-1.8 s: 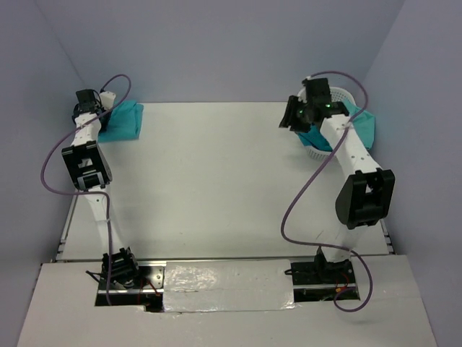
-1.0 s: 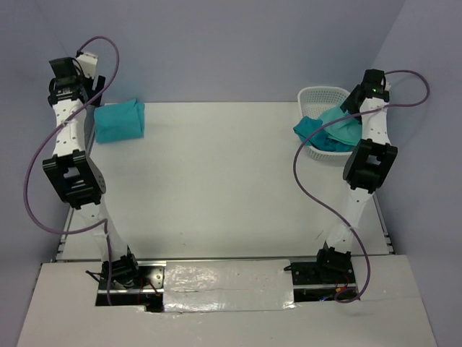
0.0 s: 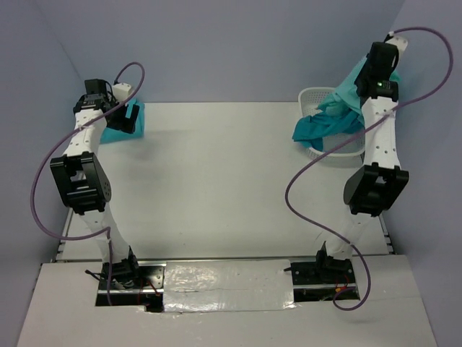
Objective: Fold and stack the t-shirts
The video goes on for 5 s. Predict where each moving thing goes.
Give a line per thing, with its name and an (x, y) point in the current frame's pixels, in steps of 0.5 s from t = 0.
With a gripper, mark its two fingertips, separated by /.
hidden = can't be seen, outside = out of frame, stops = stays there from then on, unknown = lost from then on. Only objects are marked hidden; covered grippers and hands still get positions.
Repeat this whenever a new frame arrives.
light turquoise t-shirt: (355, 95) (345, 109) (336, 123) (324, 123) (313, 120) (301, 117) (268, 150) (232, 193) (232, 193) (232, 195) (230, 185)
robot's left gripper: (114, 123)/(134, 130) (114, 118)/(135, 125) (117, 123)/(137, 129) (120, 126)/(140, 132) (122, 126)/(141, 131) (118, 118)/(139, 124) (118, 119)/(139, 125) (171, 141)/(183, 150) (216, 166)/(225, 182) (221, 177)/(221, 177) (217, 174)/(217, 174)
robot's right gripper: (367, 80)/(367, 80) (333, 112)/(342, 115) (331, 120)/(332, 121) (345, 113)/(345, 113) (362, 39)/(362, 39) (345, 14)/(345, 14) (212, 131)/(231, 128) (255, 164)/(262, 163) (247, 212)/(264, 210) (246, 229)/(256, 226) (246, 226)/(246, 226)

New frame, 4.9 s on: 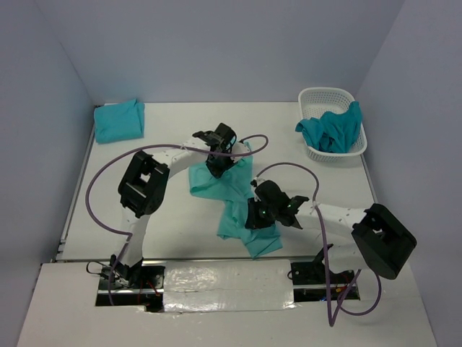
light turquoise t-shirt: (232, 195) (222, 145) (212, 103) (212, 136) (211, 169) (211, 175) (210, 176) (209, 176) (209, 176) (212, 169) (224, 115)
robot's left gripper: (219, 176)/(219, 176) (208, 149)/(208, 149) (180, 66)/(180, 66) (173, 175)/(181, 181) (145, 172)/(161, 184) (161, 179)/(175, 195) (175, 187)/(176, 189) (171, 180)/(181, 192) (168, 186)/(178, 201) (170, 185)/(170, 185) (160, 60)/(160, 60)
robot's right gripper: (246, 226)/(249, 225) (252, 197)/(252, 197) (267, 78)/(267, 78) (254, 204)/(261, 201) (249, 211)/(267, 212) (248, 223)/(265, 225) (251, 228)/(259, 229) (251, 227)/(251, 227) (251, 227)/(251, 227) (254, 223)/(254, 223) (297, 70)/(297, 70)

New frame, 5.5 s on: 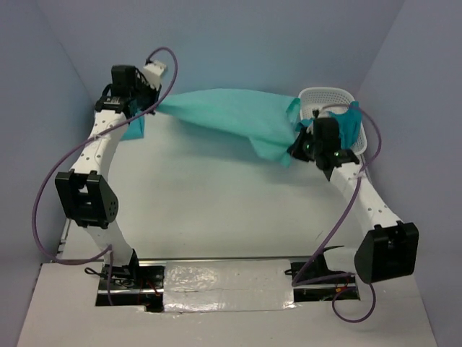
light turquoise t-shirt: (238, 117) (215, 176) (214, 179) (211, 183) (211, 183) (209, 180) (206, 171) (209, 169) (206, 170) (204, 194) (204, 194)
robot's left gripper: (157, 102)/(157, 102) (146, 214)/(146, 214) (138, 216)/(141, 218) (120, 208)/(131, 215) (124, 222)/(135, 230) (130, 224)/(130, 224) (128, 191)/(128, 191) (133, 182)/(133, 182) (126, 195)/(126, 195) (109, 231)/(123, 244) (114, 166)/(128, 174)
robot's right gripper: (288, 149)/(288, 149) (273, 219)/(273, 219) (271, 222)/(271, 222) (272, 225)/(284, 228) (268, 236)/(281, 238) (272, 236)/(272, 236) (270, 192)/(270, 192) (265, 176)/(265, 176) (270, 201)/(270, 201) (272, 238)/(278, 239) (260, 151)/(275, 153)

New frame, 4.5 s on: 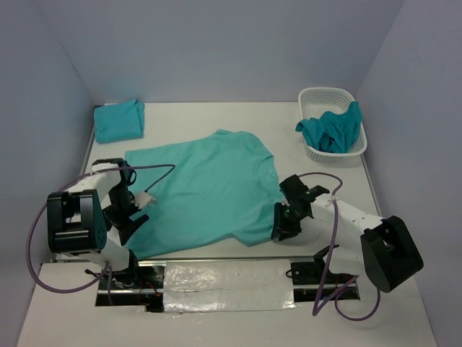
light turquoise t-shirt: (204, 194) (204, 194) (204, 194) (204, 208) (204, 212) (204, 212) (205, 212) (207, 210) (209, 207) (214, 199) (214, 192)
robot's left gripper: (109, 231)/(123, 244) (114, 166)/(128, 174) (112, 163)/(127, 165) (138, 166)/(138, 166) (140, 170)/(140, 170) (140, 170)/(140, 170) (140, 169)/(140, 170) (138, 154)/(148, 156) (158, 149)/(158, 149) (159, 152)/(159, 152) (149, 140)/(149, 140)
robot's right gripper: (272, 238)/(278, 239) (260, 151)/(275, 153) (250, 149)/(261, 149) (265, 194)/(269, 194) (244, 141)/(257, 140) (241, 166)/(252, 164) (248, 171)/(251, 170) (250, 166)/(250, 166) (252, 154)/(252, 154) (240, 120)/(245, 119) (255, 129)/(276, 129)

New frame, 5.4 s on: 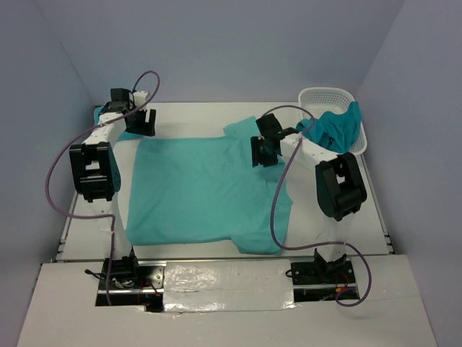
light turquoise t-shirt: (213, 188) (216, 176) (219, 167) (219, 163) stops
robot's left gripper: (138, 130)/(155, 133) (153, 147)/(155, 148) (155, 126)/(157, 126) (157, 101)/(171, 108) (148, 175)/(152, 182) (141, 207)/(146, 218) (144, 212)/(148, 221) (146, 211)/(149, 218) (147, 211)/(150, 218) (150, 205)/(153, 214) (149, 212)/(150, 224)
robot's right gripper: (254, 165)/(264, 165) (251, 166)/(261, 168) (254, 139)/(264, 143) (257, 135)/(275, 138) (281, 210)/(291, 213) (277, 214)/(285, 217) (278, 216)/(287, 220) (282, 217)/(289, 221) (275, 210)/(284, 215) (280, 210)/(280, 210) (283, 212)/(283, 212)

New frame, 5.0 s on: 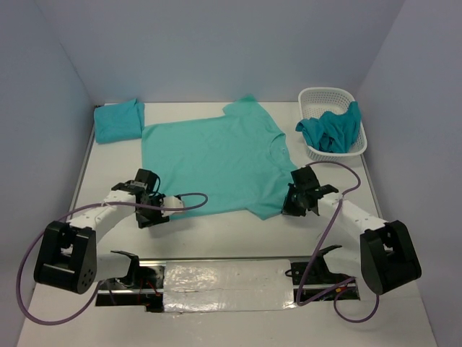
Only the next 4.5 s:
light turquoise t-shirt: (219, 163) (219, 163) (220, 152) (221, 148) (222, 146) (222, 146) (221, 145) (220, 152) (215, 183) (214, 187)
robot's left gripper: (149, 214)/(151, 226) (150, 213)/(150, 213) (152, 190)/(152, 190) (150, 184)/(150, 184) (143, 157)/(159, 166) (138, 156)/(149, 160) (142, 175)/(156, 178) (150, 179)/(150, 179) (120, 210)/(133, 217) (174, 139)/(174, 139)
robot's right gripper: (283, 212)/(283, 212) (284, 210)/(284, 210) (282, 167)/(282, 167) (276, 151)/(276, 151) (272, 139)/(283, 141) (280, 153)/(293, 156) (282, 161)/(295, 166) (288, 171)/(288, 171) (281, 212)/(288, 215) (287, 183)/(288, 183)

